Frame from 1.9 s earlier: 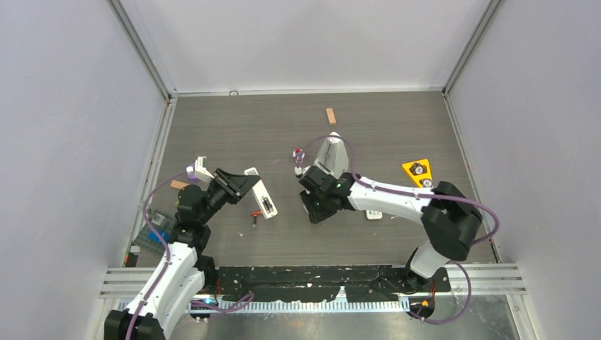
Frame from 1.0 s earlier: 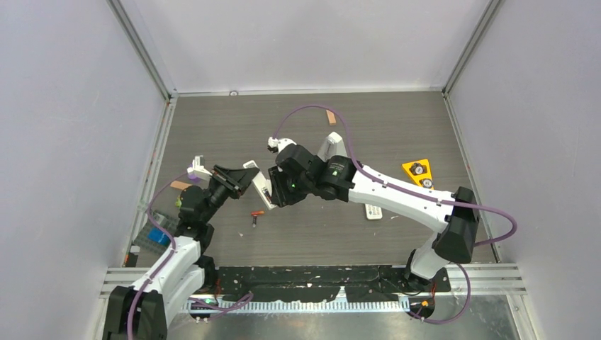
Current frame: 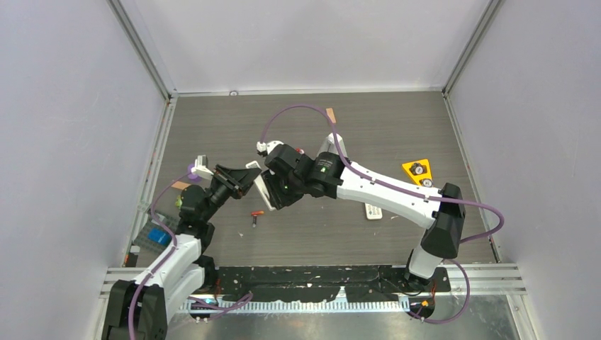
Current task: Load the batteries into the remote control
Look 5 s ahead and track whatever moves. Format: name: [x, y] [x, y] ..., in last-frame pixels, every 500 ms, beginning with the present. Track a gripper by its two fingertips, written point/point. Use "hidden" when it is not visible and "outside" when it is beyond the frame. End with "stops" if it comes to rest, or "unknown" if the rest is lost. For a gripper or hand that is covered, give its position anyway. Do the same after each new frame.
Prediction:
slim white remote control: [262, 185] [264, 186] [266, 186] [266, 186] [264, 181] [261, 176] [258, 173] [256, 172] [255, 172] stops
robot's left gripper: [259, 171]/[259, 168] [259, 169]/[259, 167] [259, 169]/[258, 166] [259, 171]/[258, 168] [256, 165]/[255, 162] [253, 159]/[251, 157] [251, 156]/[249, 153] stops
robot's right gripper: [273, 204]/[280, 199] [271, 207]/[281, 200] [270, 207]/[285, 199] [269, 200]/[292, 193] [273, 190]/[293, 192] [269, 185]/[285, 190] [265, 183]/[276, 188] [261, 180]/[271, 186] [256, 178]/[267, 184] [253, 179]/[272, 187] [264, 185]/[275, 190]

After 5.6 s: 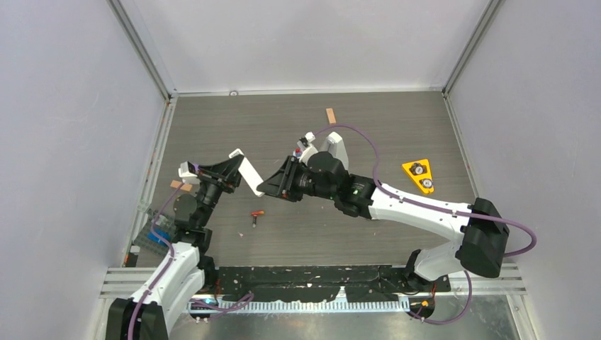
slim white remote control: [247, 172] [250, 180] [254, 187] [256, 189] stops
robot's left gripper: [245, 158]/[242, 155] [244, 164]/[242, 161] [252, 170]/[250, 167] [256, 169]/[254, 166] [262, 173]/[261, 169] stops
robot's right gripper: [259, 187]/[264, 189] [255, 193]/[260, 196] [254, 188]/[259, 192] [256, 179]/[272, 186] [276, 193]/[292, 176] [270, 231]/[283, 207] [268, 225]/[280, 205] [267, 220]/[280, 204] stops

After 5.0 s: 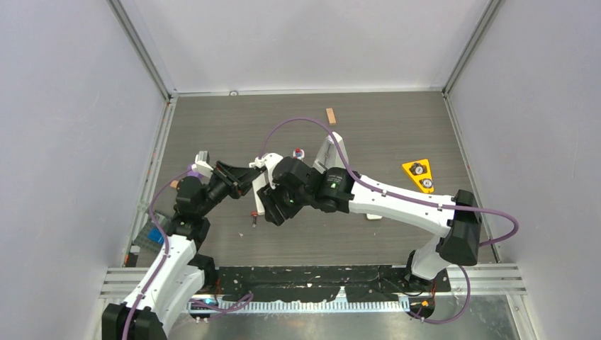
slim white remote control: [260, 189] [260, 187] [259, 185] [258, 185] [261, 184] [343, 129] [381, 129] [381, 147] hidden [379, 160] [379, 160]
white remote control with beige back: [372, 200] [372, 200] [372, 200] [372, 200] [372, 200] [372, 200] [372, 200] [372, 200] [372, 200] [369, 200] [343, 205]
robot's left gripper: [261, 173]/[261, 169] [262, 171]/[262, 168] [263, 165]/[263, 164] [263, 164]/[262, 164] [264, 163]/[260, 162] [253, 165]/[262, 159] [244, 173]/[262, 166] [243, 173]/[262, 166] [243, 172]/[262, 164] [245, 179]/[264, 171] [252, 187]/[268, 181]
robot's right gripper: [268, 216]/[280, 205] [270, 223]/[287, 206] [267, 198]/[280, 189] [256, 198]/[263, 193] [259, 194]/[263, 193] [332, 127]/[338, 126] [383, 146]/[389, 146] [386, 164]/[391, 161] [368, 169]/[388, 168] [357, 206]/[381, 206] [348, 212]/[362, 212]

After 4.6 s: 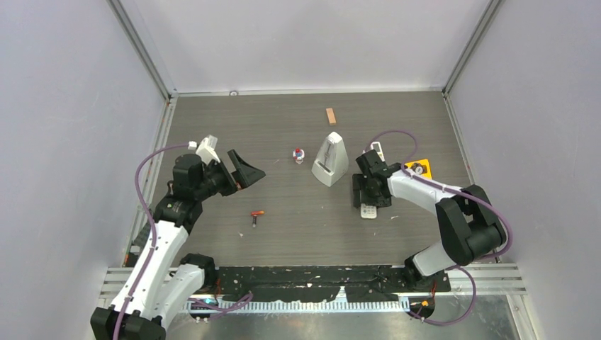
white remote control with beige back: [368, 200] [336, 206] [290, 199] [274, 192] [275, 193] [272, 193] [270, 197] [288, 196] [286, 212] [284, 214] [282, 215]
beige battery cover: hidden hidden hidden hidden hidden hidden [276, 204] [296, 204] [297, 217] [294, 220] [293, 221]
robot's left gripper: [246, 181]/[264, 173] [258, 189]/[272, 185] [276, 175]/[273, 175] [277, 179]/[270, 184] [278, 187]/[276, 187] [271, 190]/[275, 182] [267, 195]/[272, 185] [270, 192]/[277, 190] [274, 194]/[278, 198] [274, 206]/[275, 212] [275, 213]/[276, 215]
robot's right gripper: [358, 206]/[377, 206] [331, 215]/[345, 214] [283, 209]/[286, 207] [271, 202]/[271, 201] [270, 208]/[272, 207] [268, 210]/[282, 198] [271, 215]/[277, 211] [292, 214]/[295, 211] [297, 232]/[297, 229] [295, 234]/[296, 231] [292, 233]/[293, 231]

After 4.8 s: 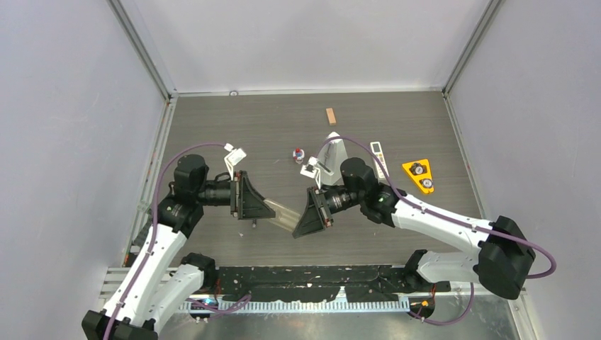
white remote control with beige back: [283, 215] [282, 214] [289, 214] [296, 214] [295, 217] [294, 217] [293, 215] [292, 214] [289, 209] [284, 205] [285, 204]
beige battery cover: [293, 222] [292, 221] [300, 217] [307, 216] [306, 218] [305, 218] [304, 216] [304, 214] [309, 210] [337, 214] [357, 218]
robot's left gripper: [274, 209]/[275, 213] [276, 214]/[277, 215] [281, 214]/[283, 213] [290, 211]/[292, 209] [289, 215]/[292, 213] [288, 218]/[291, 215] [288, 217]/[290, 215] [285, 214]/[288, 212] [282, 209]/[286, 207] [280, 204]/[285, 202] [279, 208]/[283, 209]
robot's right gripper: [294, 234]/[294, 232] [293, 233]/[294, 230] [318, 201]/[332, 198] [318, 207]/[330, 209] [308, 211]/[316, 212] [306, 215]/[313, 216] [303, 214]/[310, 215] [300, 207]/[305, 210] [301, 199]/[306, 202] [310, 188]/[318, 191] [304, 204]/[316, 197]

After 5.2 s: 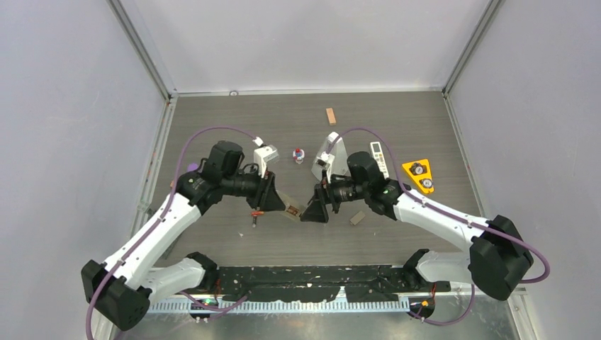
white remote control with beige back: [286, 205] [284, 210] [283, 206] [281, 201] [278, 197] [252, 185] [199, 187] [187, 194] [190, 199] [198, 201] [241, 199]
black battery: [254, 222] [254, 222] [254, 222] [254, 222] [254, 222] [254, 222] [254, 222] hidden hidden hidden [290, 207]
robot's left gripper: [282, 204]/[285, 207] [284, 214]/[285, 218] [291, 199]/[292, 201] [286, 190]/[288, 192] [280, 180]/[283, 182] [254, 168]/[259, 169] [193, 169]/[200, 168] [181, 178]/[188, 177] [184, 183]/[191, 181] [183, 184]/[190, 183] [250, 183]/[254, 184]
robot's right gripper: [301, 219]/[307, 205] [291, 234]/[291, 229] [283, 224]/[284, 220] [278, 220]/[278, 217] [274, 213]/[273, 211] [272, 206]/[279, 200] [248, 210]/[262, 206] [253, 227]/[263, 225] [253, 221]/[258, 219] [281, 220]/[282, 219] [294, 206]/[295, 205]

